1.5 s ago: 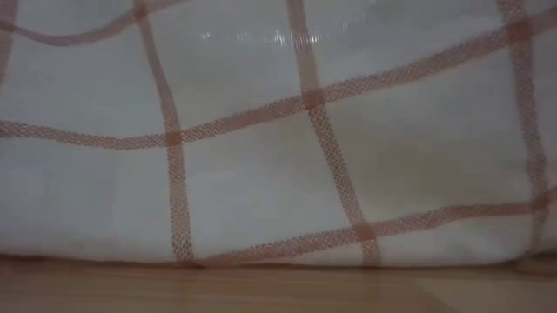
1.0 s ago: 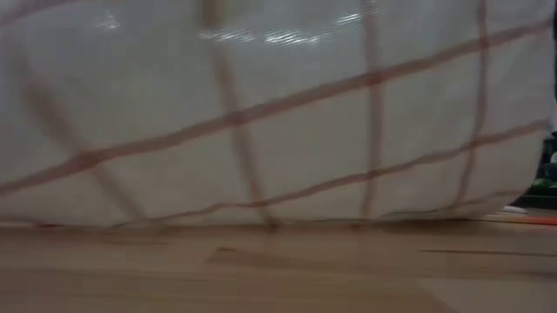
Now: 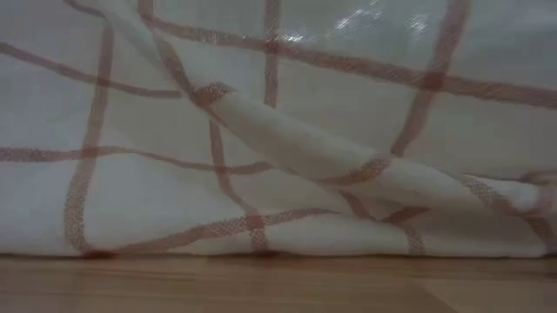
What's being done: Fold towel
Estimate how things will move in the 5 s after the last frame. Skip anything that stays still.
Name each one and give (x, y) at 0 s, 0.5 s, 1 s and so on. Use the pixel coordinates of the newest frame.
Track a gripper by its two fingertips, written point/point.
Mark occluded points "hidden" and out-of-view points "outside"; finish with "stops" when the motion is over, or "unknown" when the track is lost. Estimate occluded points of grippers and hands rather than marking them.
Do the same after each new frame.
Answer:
white towel with red checks: (278, 129) (284, 124) (290, 118) (297, 127) (300, 125) (292, 108) (272, 100) (269, 103) (285, 125) (249, 130) (221, 103)
metal fork: hidden hidden hidden hidden hidden (422, 205) (422, 205) (422, 205) hidden hidden (442, 209)

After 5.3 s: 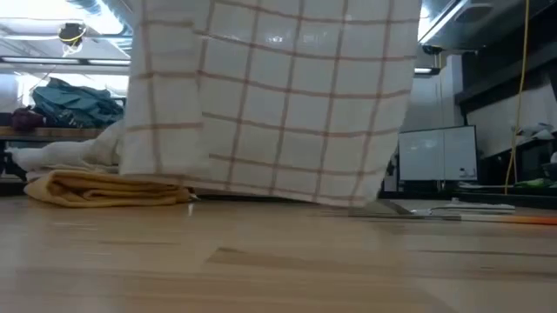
white towel with red checks: (265, 96) (265, 100) (231, 102) (218, 107) (219, 112) (224, 105) (249, 90) (263, 104) (276, 147) (274, 152) (260, 132)

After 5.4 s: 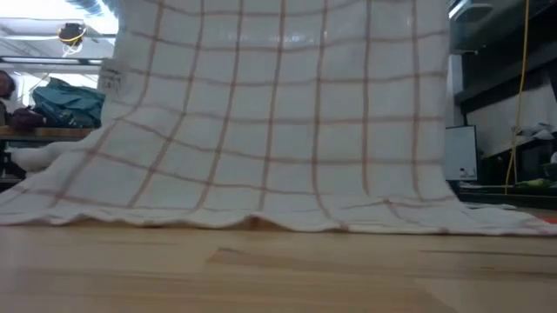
white towel with red checks: (274, 130) (263, 130) (265, 126) (287, 117) (278, 117) (278, 122) (278, 123) (262, 148) (252, 173) (253, 189) (255, 195)
right gripper: outside outside outside outside outside outside outside outside (448, 126)/(455, 126) (440, 158)/(447, 158) (431, 161)/(438, 161)

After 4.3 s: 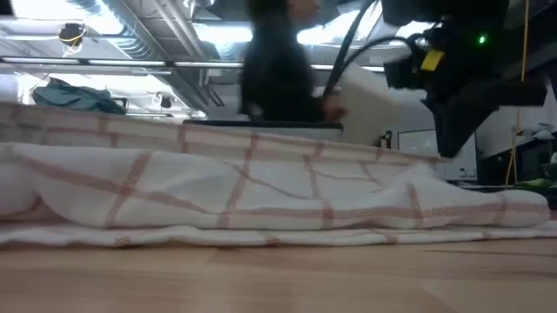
white towel with red checks: (252, 187) (254, 193) (256, 198) (257, 202) stops
left gripper: outside outside outside (4, 152)/(13, 149) (4, 158)/(13, 154) (4, 172)/(15, 168) (4, 195)/(17, 190) (4, 204)/(17, 198) (4, 204)/(17, 198) (3, 202)/(15, 196) (2, 200)/(13, 193)
right gripper: (443, 157)/(450, 157) (435, 160)/(442, 160) (426, 162)/(433, 162) (422, 167)/(429, 167) (422, 172)/(429, 172) (388, 164)/(396, 164) (321, 139)/(328, 139) (258, 141)/(266, 143) (235, 182)/(244, 184) (231, 187)/(240, 189) (228, 184)/(237, 186)

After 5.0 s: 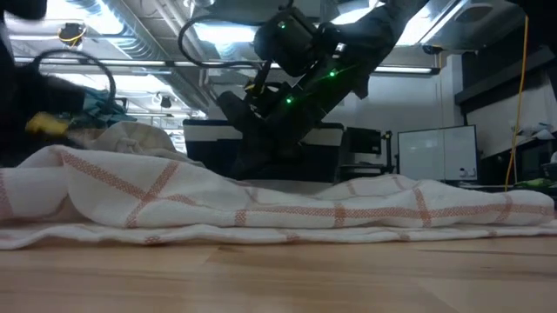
white towel with red checks: (257, 205) (256, 205) (255, 205) (254, 204) (253, 205) (249, 208) (248, 209) (253, 213) (253, 223) (253, 236) (252, 239)
left gripper: (2, 200)/(13, 193) outside outside outside outside outside (14, 141)/(24, 137) (20, 190)/(33, 186) outside outside outside
right gripper: (228, 184)/(237, 186) (268, 195)/(276, 197) (308, 206)/(316, 207) (347, 217)/(356, 218) (390, 217)/(399, 217) (408, 186)/(416, 187) (367, 166)/(375, 167) (401, 203)/(410, 204) (435, 210)/(445, 212) (460, 203)/(471, 205) (432, 169)/(439, 169)

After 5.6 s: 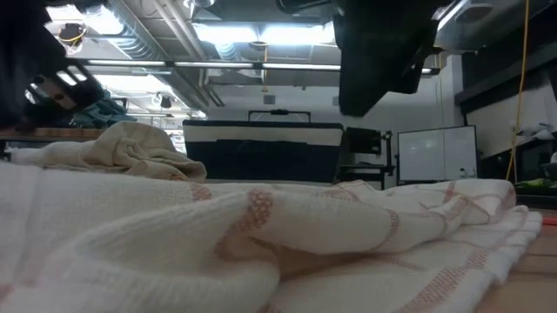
white towel with red checks: (252, 239) (252, 239) (252, 239) (251, 240) (247, 239) (245, 238) (256, 231) (295, 206) (334, 181) (371, 165) (392, 183)
left gripper: (2, 135)/(17, 130) (0, 150)/(24, 147) (0, 163)/(43, 157) (0, 197)/(49, 186) (0, 213)/(45, 202) (1, 221)/(45, 210) (23, 206)/(72, 199) (117, 150)/(151, 144) (210, 93)/(230, 89) (269, 65)/(299, 60) (202, 135)/(326, 118)
right gripper: (346, 113)/(359, 115) outside (435, 126)/(466, 132) (355, 258)/(399, 275) (287, 288)/(323, 307) (225, 289)/(251, 304) (170, 303)/(200, 311) outside outside outside outside

